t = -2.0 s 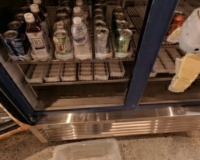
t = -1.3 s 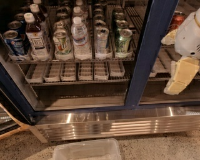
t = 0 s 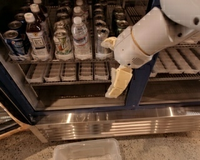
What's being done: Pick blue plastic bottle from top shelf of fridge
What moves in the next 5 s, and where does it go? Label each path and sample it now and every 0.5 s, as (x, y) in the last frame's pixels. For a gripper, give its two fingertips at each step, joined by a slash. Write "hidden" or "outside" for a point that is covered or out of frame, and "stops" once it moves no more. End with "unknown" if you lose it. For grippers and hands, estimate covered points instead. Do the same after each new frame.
yellow two-finger gripper: (102, 44)/(106, 96) (87, 45)/(92, 96) (78, 49)/(83, 100) (61, 55)/(67, 107) (31, 63)/(41, 116) (24, 53)/(30, 111) (19, 36)/(20, 98) (23, 33)/(19, 95) (44, 45)/(31, 99) (46, 40)/(25, 92) (44, 23)/(19, 75)

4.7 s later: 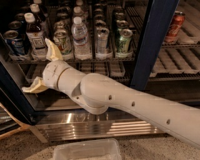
yellow two-finger gripper: (46, 39)/(22, 89) (43, 16)/(17, 68) (42, 7)/(15, 60) (41, 9)/(15, 61) (44, 13)/(17, 61) (47, 19)/(21, 63) (45, 20)/(20, 63) (39, 18)/(16, 61) (39, 16)/(16, 58) (46, 24)/(27, 50) (46, 28)/(30, 47)

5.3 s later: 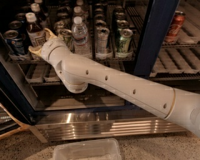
white-capped tea bottle: (37, 38) (36, 38) (36, 37) (36, 37) (35, 35) (33, 32) (29, 28) (32, 29) (37, 35) stops
white-capped tea bottle: (42, 26) (42, 26) (42, 27) (42, 26) (42, 25) (42, 23) (43, 21) (43, 21) (42, 24) stops
white-capped tea bottle: (44, 18) (44, 18) (44, 18) (44, 18) (44, 16) (45, 15) (45, 13) (46, 13) (45, 15) stops
yellow two-finger gripper: (45, 29)/(29, 48) (44, 29)/(29, 48) (43, 29)/(29, 47) (43, 29)/(28, 47) (42, 27)/(28, 45) (40, 25)/(27, 43) (37, 22)/(25, 41) (41, 17)/(24, 41) (48, 12)/(22, 49) (46, 14)/(24, 45) (44, 16)/(26, 42)

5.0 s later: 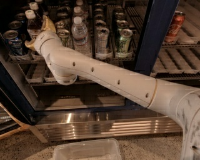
white-capped tea bottle: (37, 35) (37, 35) (36, 35) (35, 40) (34, 53) (35, 55) (35, 56) (30, 62) (28, 65) (29, 65) (33, 60)
white-capped tea bottle: (41, 25) (38, 24) (35, 23) (36, 25) (41, 28) (41, 29) (40, 30) (37, 35) (36, 37) stops
white-capped tea bottle: (44, 16) (44, 16) (44, 16) (44, 17) (44, 18) (44, 19) (43, 20) (42, 21) (42, 22) (42, 22) (44, 22)
yellow two-finger gripper: (44, 16)/(26, 42) (42, 18)/(27, 40) (40, 19)/(27, 40) (38, 23)/(25, 44) (33, 34)/(20, 52) (34, 35)/(20, 53) (32, 35)/(19, 54) (24, 44)/(13, 62) (20, 48)/(10, 67) (21, 48)/(10, 67) (26, 43)/(14, 61)

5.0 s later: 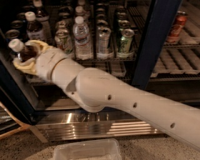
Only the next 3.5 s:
white-capped tea bottle: (33, 60) (36, 63) (37, 65) (37, 66) (37, 68) (38, 69) (39, 70) (43, 70)
white-capped tea bottle: (44, 22) (42, 22) (42, 22) (42, 23) (42, 25) (42, 27) stops
yellow two-finger gripper: (26, 43)/(14, 61) (29, 45)/(17, 62) (31, 47)/(19, 63) (31, 48)/(19, 64) (31, 49)/(19, 65) (32, 51)/(20, 66) (32, 52)/(21, 67) (37, 52)/(25, 68)

